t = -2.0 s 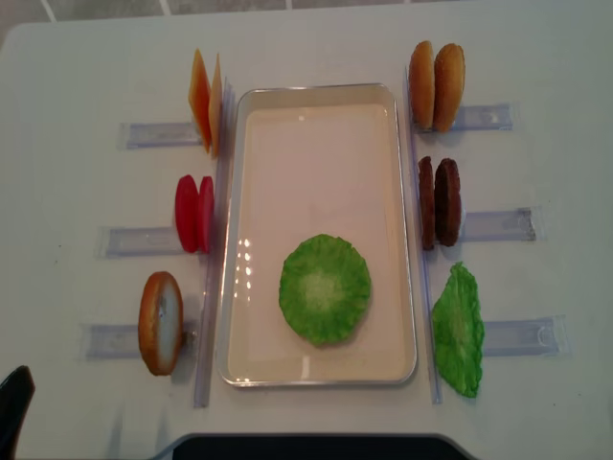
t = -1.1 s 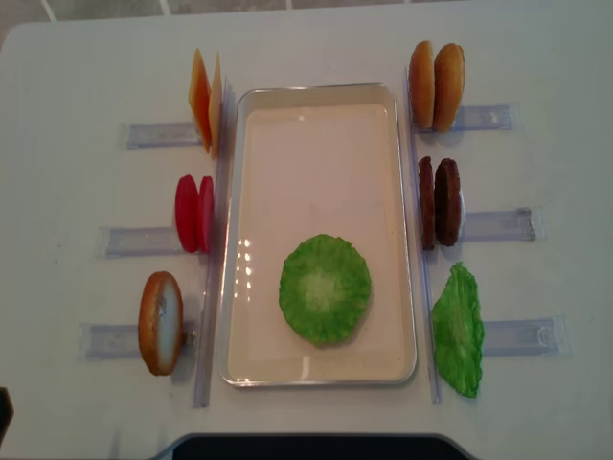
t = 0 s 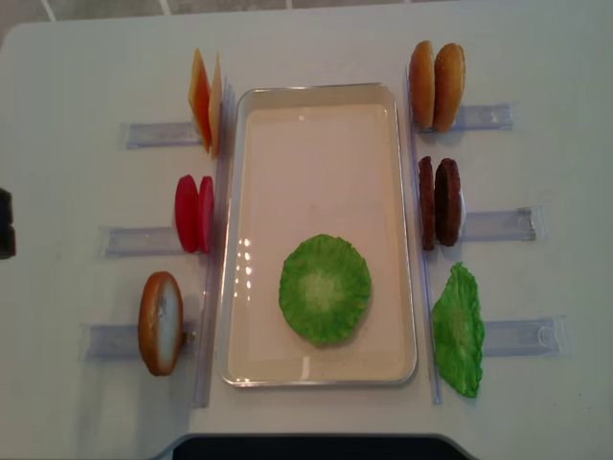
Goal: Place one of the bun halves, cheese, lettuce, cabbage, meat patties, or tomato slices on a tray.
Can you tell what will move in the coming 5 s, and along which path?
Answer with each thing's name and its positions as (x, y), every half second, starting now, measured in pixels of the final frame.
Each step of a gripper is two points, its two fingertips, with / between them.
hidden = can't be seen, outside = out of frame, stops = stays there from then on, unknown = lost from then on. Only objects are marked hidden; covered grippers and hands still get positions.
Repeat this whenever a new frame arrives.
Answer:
robot's left gripper: outside outside/(16, 210) outside/(20, 211) outside/(26, 211) (40, 211)/(94, 196) (116, 217)/(167, 204) (154, 200)/(201, 186) (174, 194)/(220, 181) (164, 195)/(211, 183) (174, 199)/(220, 188) (178, 205)/(223, 195)

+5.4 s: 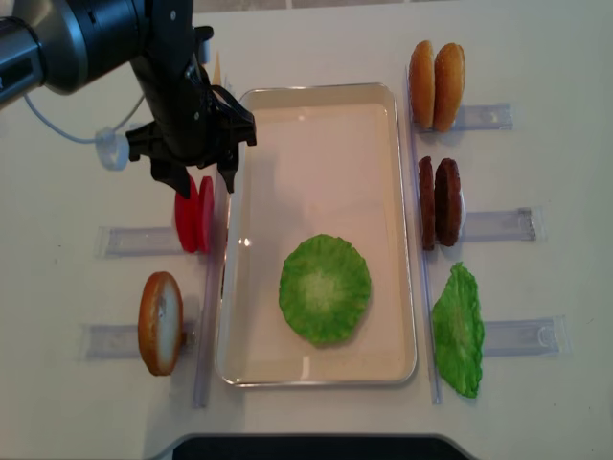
red tomato slice: (206, 214) (206, 214) (206, 214) (206, 214) (206, 214) (205, 214) (204, 213) (199, 202) (184, 177) (164, 176) (146, 195)
robot's left gripper: (181, 201)/(226, 192) (183, 202)/(228, 193) (189, 214)/(233, 206) (188, 214)/(229, 207) (187, 214)/(219, 209) (188, 218)/(202, 217) (185, 217)/(190, 217) (183, 212)/(188, 212) (166, 183)/(170, 183) (152, 166)/(157, 165) (140, 151)/(146, 150)

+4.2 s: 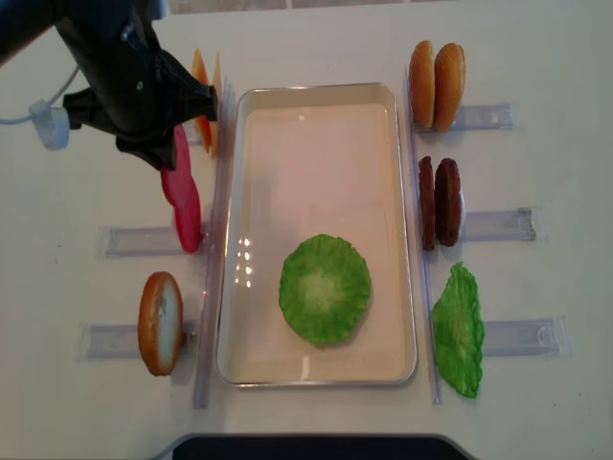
red tomato slice: (175, 165) (157, 184) (139, 203) (151, 220) (208, 218) (266, 216) (294, 227) (305, 246) (316, 267) (327, 269) (335, 270)
robot's left gripper: (156, 172)/(161, 172) (152, 161)/(157, 160) (125, 192)/(130, 191) (99, 245)/(104, 244) (151, 232)/(156, 231) (268, 202)/(272, 201) (305, 218)/(309, 216) (328, 242)/(332, 240) (325, 258)/(329, 257) (333, 256)/(337, 255) (347, 260)/(351, 258)

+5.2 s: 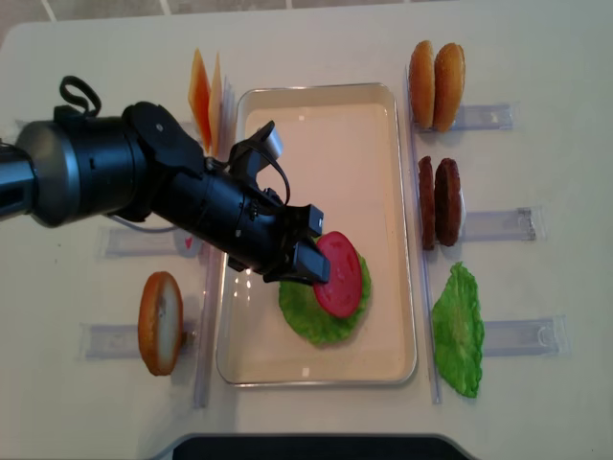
red tomato slice: (336, 274) (335, 272) (334, 270) (334, 270) (332, 272) (328, 277) (325, 280) (322, 284) (321, 288) stops
robot's left gripper: (348, 266)/(352, 264) (346, 266)/(350, 265) (345, 263)/(348, 262) (344, 264)/(348, 262) (341, 266)/(345, 265) (330, 275)/(338, 272) (324, 278)/(341, 271) (311, 285)/(349, 268) (307, 289)/(349, 271) (292, 304)/(335, 288) (283, 269)/(329, 255)

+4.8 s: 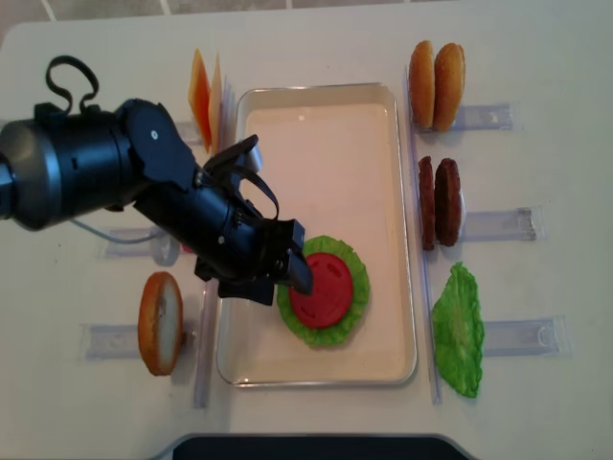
robot's left gripper: (289, 293)/(333, 277) (250, 213)/(301, 203) (188, 163)/(244, 160) (97, 159)/(155, 155) (33, 158)/(89, 148) (25, 157)/(82, 150) outside/(51, 143) outside/(36, 150) outside/(21, 130) outside outside

